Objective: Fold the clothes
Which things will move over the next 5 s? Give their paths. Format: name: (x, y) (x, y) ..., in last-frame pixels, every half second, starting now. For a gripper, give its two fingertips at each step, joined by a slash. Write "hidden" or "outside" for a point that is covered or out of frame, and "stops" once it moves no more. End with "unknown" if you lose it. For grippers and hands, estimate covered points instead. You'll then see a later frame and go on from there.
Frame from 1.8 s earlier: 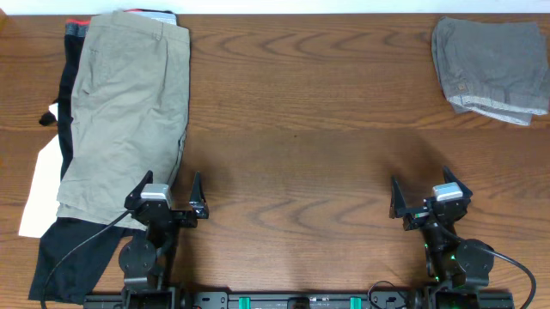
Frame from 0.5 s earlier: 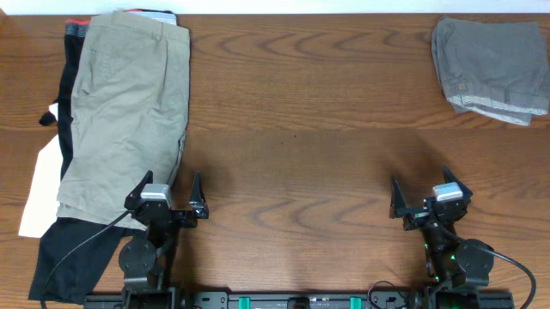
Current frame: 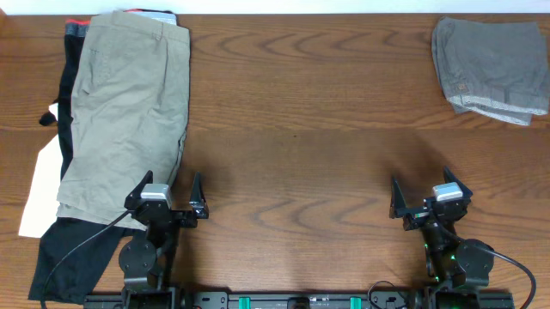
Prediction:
robot's left gripper: (156, 172)/(200, 174) (156, 172)/(200, 174) (156, 172)/(200, 174) (156, 172)/(200, 174) (153, 170)/(199, 172) (147, 154)/(194, 154) (145, 130)/(192, 127) (141, 89)/(186, 89) (75, 82)/(116, 71) (73, 94)/(110, 83) (94, 104)/(109, 99)
robot's right gripper: (393, 177)/(441, 168) (393, 177)/(441, 168) (394, 177)/(441, 168) (393, 175)/(441, 164) (397, 172)/(448, 160) (400, 146)/(452, 131) (387, 106)/(429, 89) (384, 79)/(423, 65) (382, 82)/(420, 70) (380, 92)/(415, 84) (376, 92)/(409, 83)

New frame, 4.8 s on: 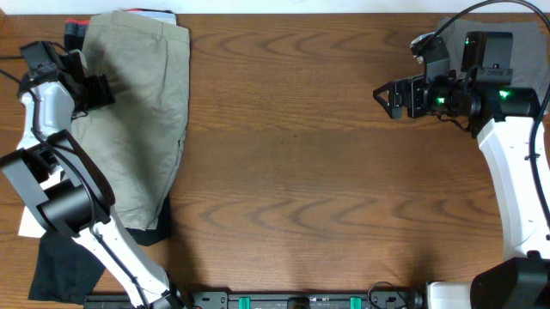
khaki shorts: (127, 122) (127, 121) (131, 120) (159, 122) (243, 133) (273, 137) (288, 142) (288, 142) (287, 142) (299, 134) (357, 118)
robot's left gripper: (86, 102)/(112, 94) (94, 102)/(107, 97) (108, 84)/(109, 84) (207, 75)/(208, 75) (299, 99)/(300, 99) (327, 126)/(337, 130) (213, 83)/(247, 81) (211, 90)/(245, 89) (211, 94)/(244, 94) (209, 90)/(243, 90) (177, 78)/(212, 75)
robot's right gripper: (375, 93)/(410, 83) (377, 91)/(408, 82) (379, 90)/(407, 82) (383, 89)/(408, 82) (436, 73)/(461, 76) (454, 72)/(477, 79) (405, 61)/(432, 61) (364, 77)/(388, 78) (355, 85)/(355, 85) (367, 56)/(367, 56) (402, 10)/(402, 10)

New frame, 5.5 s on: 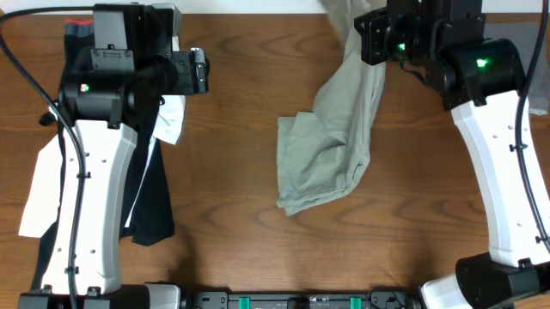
khaki shorts: (335, 120) (327, 130) (325, 132) (325, 130) (325, 127) (305, 120) (277, 113) (259, 113) (233, 93) (228, 96) (228, 97)
robot's left gripper: (170, 63)/(209, 64) (221, 32)/(251, 46) (281, 28)/(289, 52) (307, 27)/(310, 58) (321, 44)/(321, 44) (249, 19)/(249, 19) (228, 3)/(228, 2) (185, 22)/(186, 22) outside outside outside
robot's right gripper: (357, 24)/(357, 24) (355, 47)/(355, 47) (349, 57)/(349, 57) (348, 57)/(348, 57) (350, 55)/(351, 55) (348, 49)/(373, 35) (336, 52)/(360, 39) (337, 55)/(361, 42) (296, 94)/(315, 77) (233, 90)/(250, 74) (252, 118)/(274, 110)

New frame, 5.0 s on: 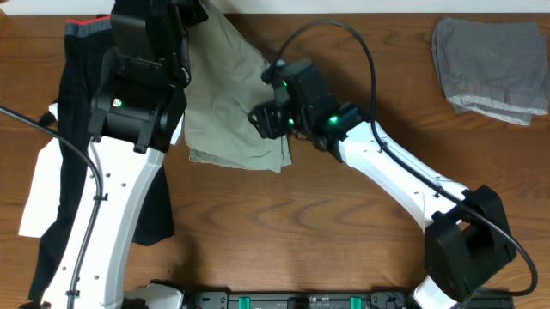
khaki shorts: (228, 97) (228, 97) (228, 97) (238, 95) (249, 92) (259, 86) (256, 97) stops
robot's left gripper: outside outside outside outside outside (166, 9)/(168, 8) (186, 30)/(188, 30) (193, 33)/(195, 33) stops
robot's right gripper: (252, 118)/(274, 110) (264, 136)/(285, 130) (265, 139)/(275, 137) (277, 137)/(277, 137) (329, 109)/(329, 109) (365, 56)/(365, 56) (343, 89)/(362, 86) (299, 128)/(315, 118) (311, 140)/(325, 136) (309, 138)/(320, 136) (314, 137)/(314, 137)

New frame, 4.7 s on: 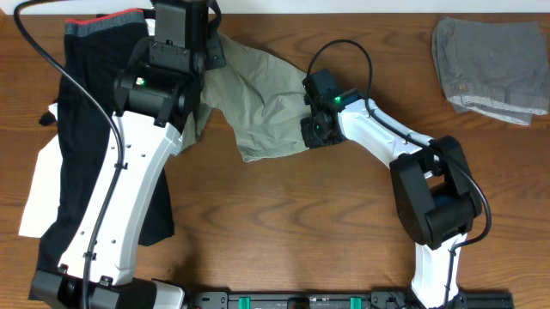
khaki shorts: (254, 100) (254, 100) (254, 100) (254, 100) (254, 100) (258, 93) (287, 94) (303, 113) (306, 125) (309, 100) (300, 98)
robot's left gripper: (193, 33)/(195, 33) (193, 33)/(195, 33) (193, 33)/(195, 33) (193, 33)/(195, 33) (193, 33)/(195, 33) (178, 23)/(180, 23) (150, 22)/(151, 22) (134, 75)/(136, 75) (195, 38)/(196, 38) (240, 12)/(241, 12) (245, 6)/(258, 5)
robot's right gripper: (310, 140)/(320, 138) (314, 137)/(314, 137) (309, 138)/(321, 137) (308, 137)/(319, 136) (313, 137)/(313, 137) (365, 94)/(365, 94) (479, 52)/(479, 52) (546, 84)/(546, 84) (517, 62)/(517, 62) (448, 39)/(448, 39) (409, 35)/(416, 36)

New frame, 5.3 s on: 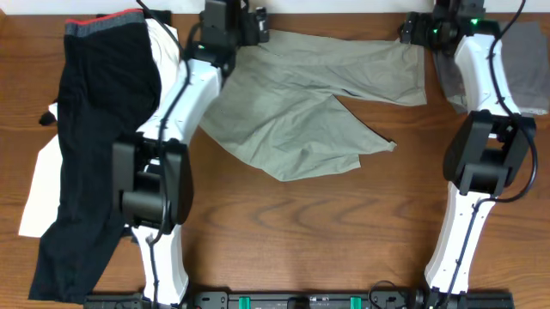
robot's left gripper: (219, 17)/(258, 15) (171, 55)/(220, 56) (159, 102)/(205, 100) (171, 98)/(213, 102) (179, 101)/(217, 106) (179, 104)/(218, 109) (184, 129)/(222, 132) stops
robot's right gripper: (402, 30)/(433, 36) (401, 63)/(433, 73) (329, 131)/(355, 131) (327, 175)/(348, 174) (328, 165)/(348, 165) (342, 157)/(342, 157) (394, 175)/(394, 175) (373, 156)/(386, 159) (358, 159)/(371, 162) (358, 144)/(373, 148) (363, 164)/(363, 164)

